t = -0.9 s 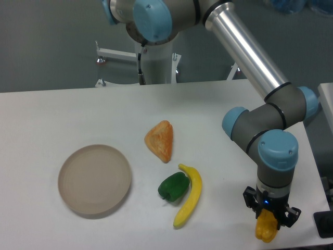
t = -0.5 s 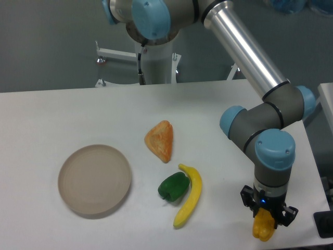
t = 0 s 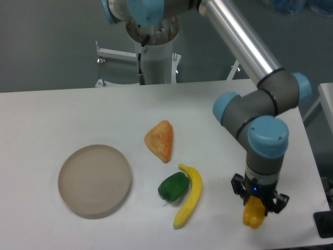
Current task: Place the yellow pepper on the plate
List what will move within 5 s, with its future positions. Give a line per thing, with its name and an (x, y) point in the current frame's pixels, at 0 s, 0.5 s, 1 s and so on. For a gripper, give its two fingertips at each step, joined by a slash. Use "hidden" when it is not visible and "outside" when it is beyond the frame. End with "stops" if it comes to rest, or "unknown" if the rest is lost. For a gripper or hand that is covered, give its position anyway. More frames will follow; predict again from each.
yellow pepper: (254, 213) (228, 181) (184, 165) (139, 165) (102, 167) (99, 171) (96, 174) stops
gripper: (268, 218)/(251, 209) (243, 177)/(224, 174) (187, 157)/(169, 157) (132, 159)/(114, 158) (111, 162)/(94, 161) (108, 166)/(91, 165) (105, 168)/(88, 167) (105, 172)/(88, 171) (106, 173)/(87, 171) (111, 171)/(82, 169) (176, 167)/(146, 162)

